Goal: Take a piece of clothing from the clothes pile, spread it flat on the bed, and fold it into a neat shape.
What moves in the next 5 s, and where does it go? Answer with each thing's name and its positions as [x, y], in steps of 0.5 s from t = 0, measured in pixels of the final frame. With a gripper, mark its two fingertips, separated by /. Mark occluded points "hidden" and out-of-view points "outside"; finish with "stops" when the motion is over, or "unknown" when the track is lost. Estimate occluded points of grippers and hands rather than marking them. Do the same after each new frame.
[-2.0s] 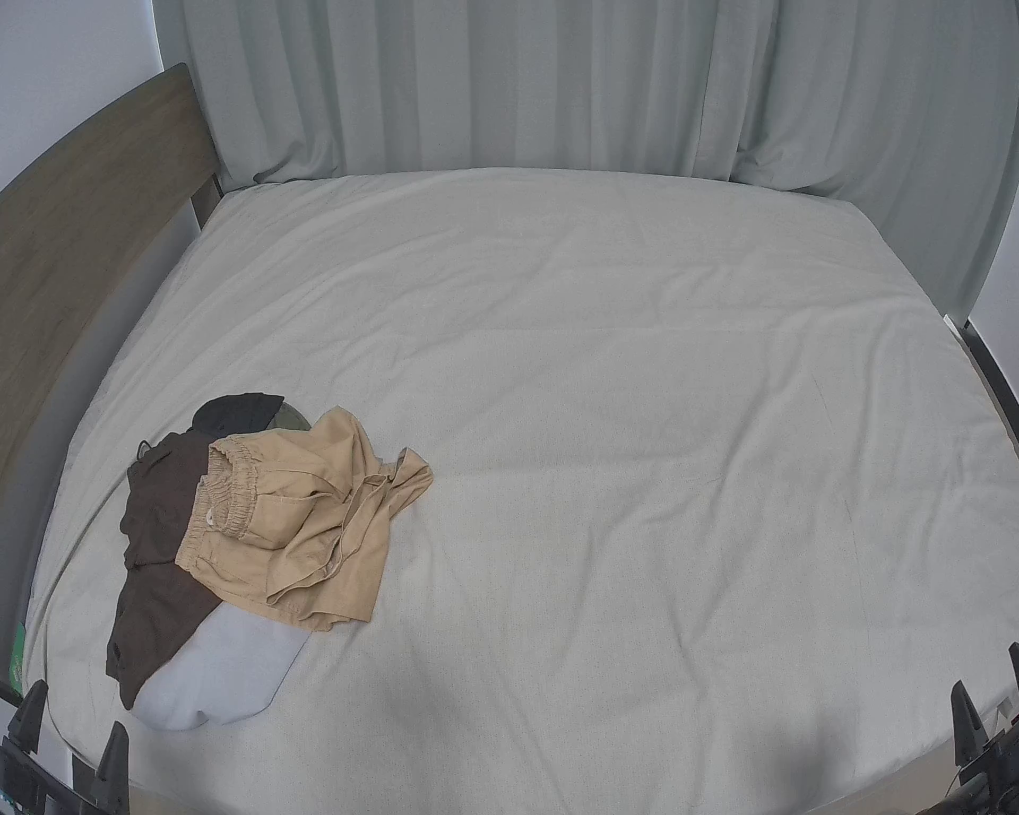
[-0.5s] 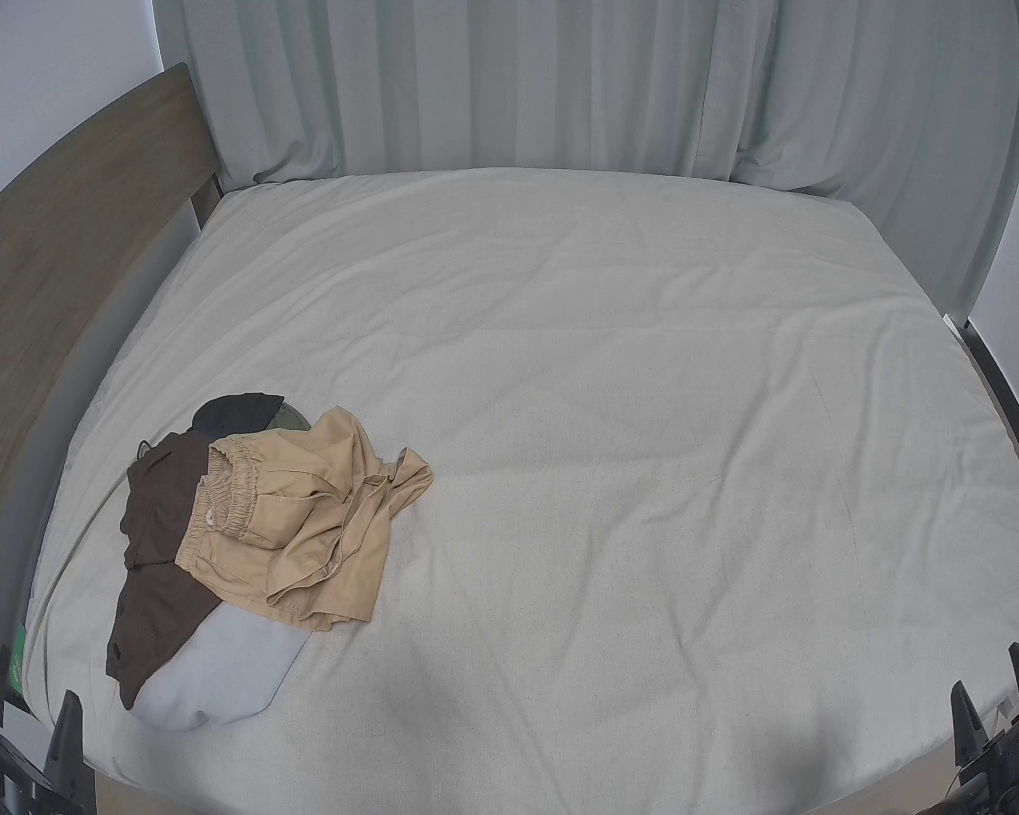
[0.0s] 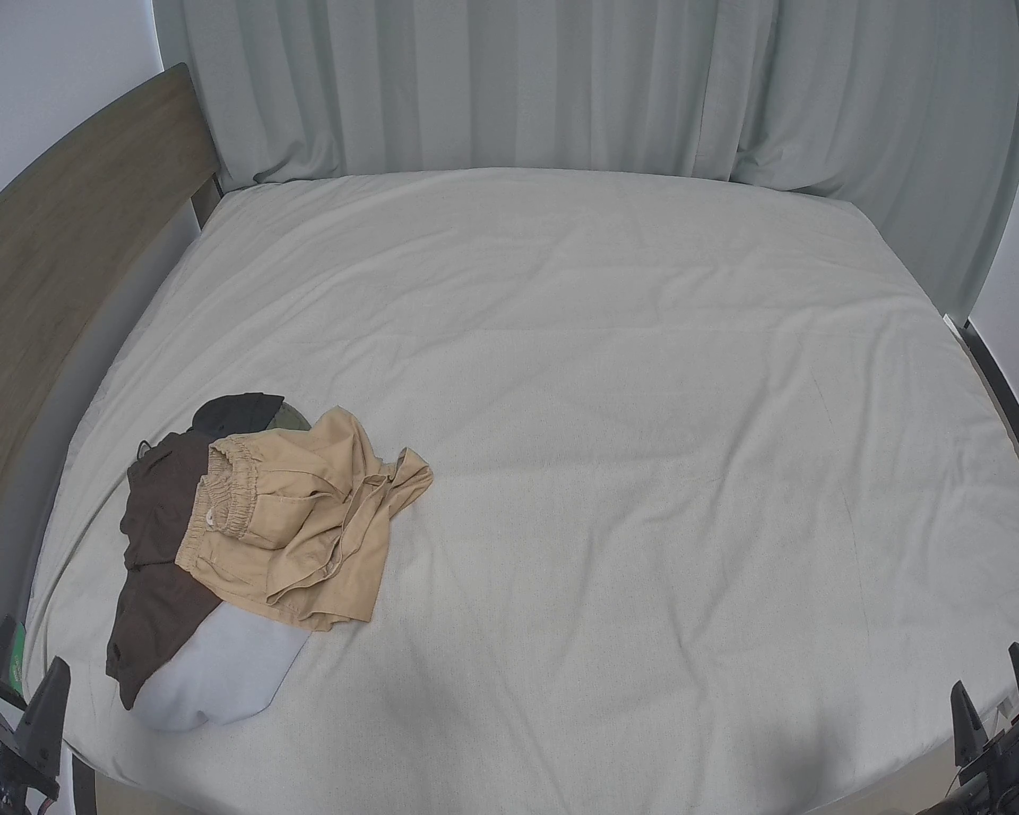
robot's left gripper: [14, 618]/[63, 661] [34, 606]/[84, 641] [45, 577]/[93, 607] [44, 569]/[92, 597] [50, 600]/[100, 636] [58, 647]/[113, 695] [55, 680]/[118, 720] [34, 670]/[107, 714] [53, 679]/[119, 727] stops

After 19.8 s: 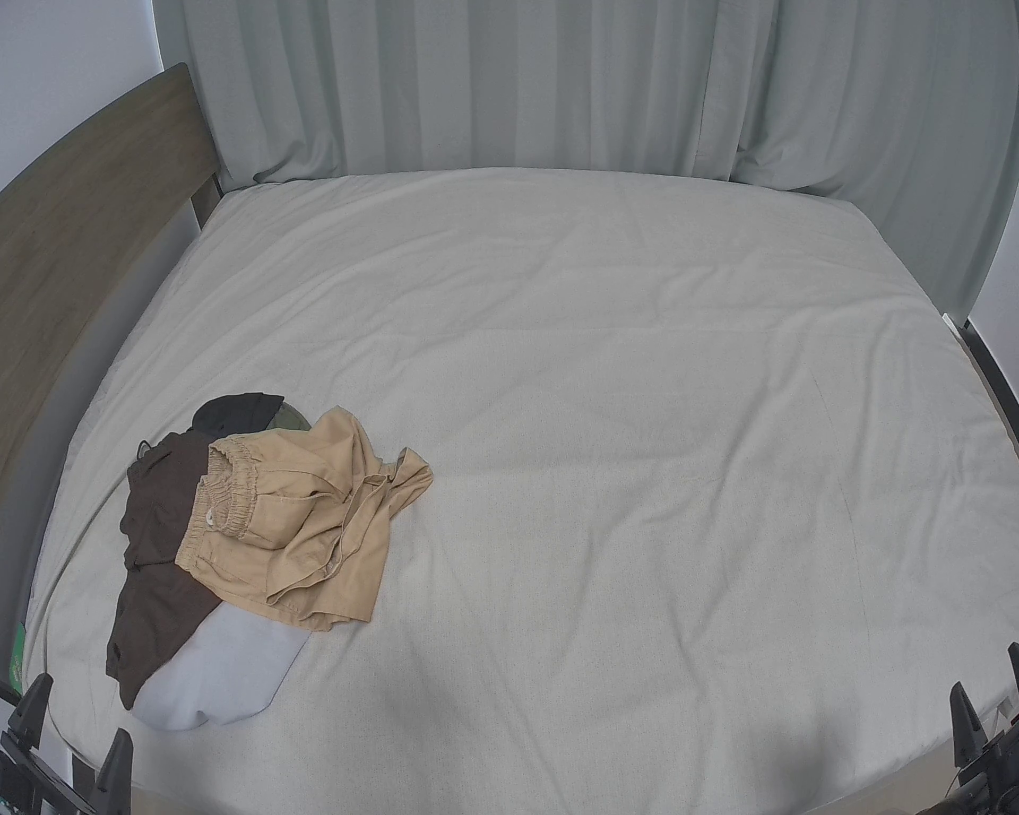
robot's left gripper: [51, 676]/[123, 730] [50, 676]/[122, 729] [59, 680]/[132, 741] [59, 680]/[131, 740] [52, 676]/[123, 732] [36, 661]/[104, 720] [31, 644]/[93, 700] [34, 625]/[84, 668] [42, 593]/[87, 620] [68, 563]/[113, 577] [96, 518]/[144, 518]

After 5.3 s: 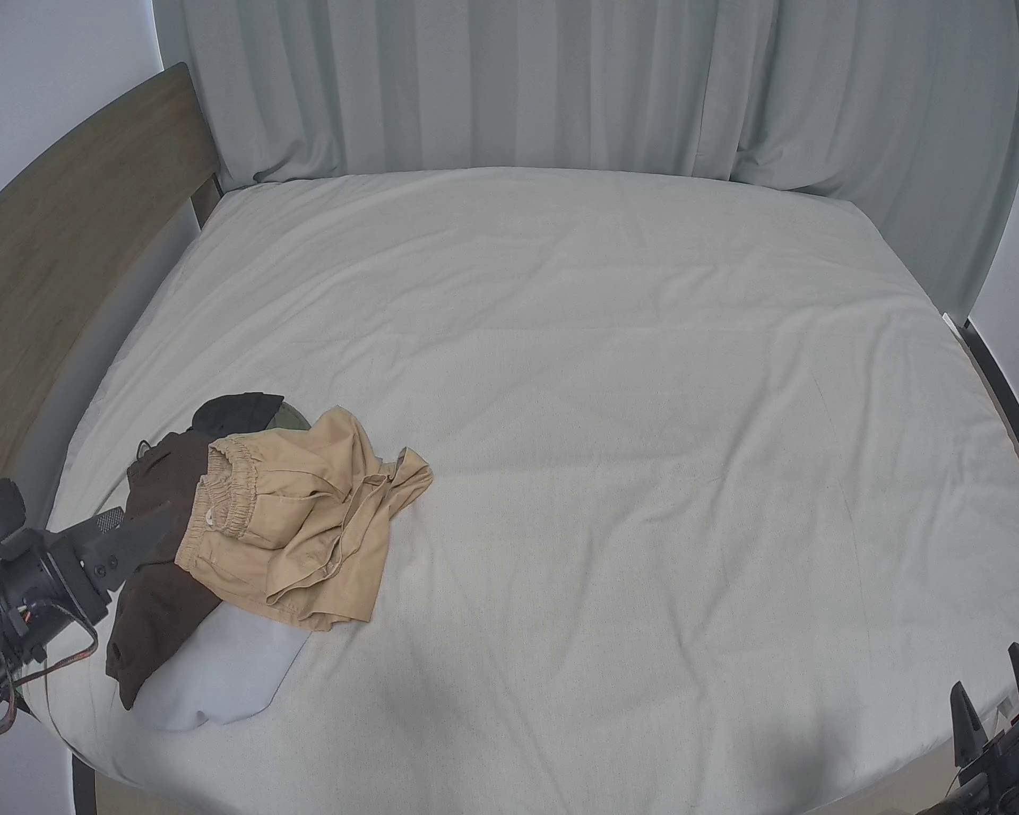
robot's left gripper: [122, 514]/[170, 513] [141, 491]/[186, 485] [169, 493]/[206, 486] [188, 474]/[225, 463] [223, 482]/[261, 472] [243, 490]/[281, 480] [224, 482]/[261, 472] [249, 489]/[287, 480] [256, 493]/[288, 486] [270, 486]/[272, 485] [263, 478]/[265, 477]

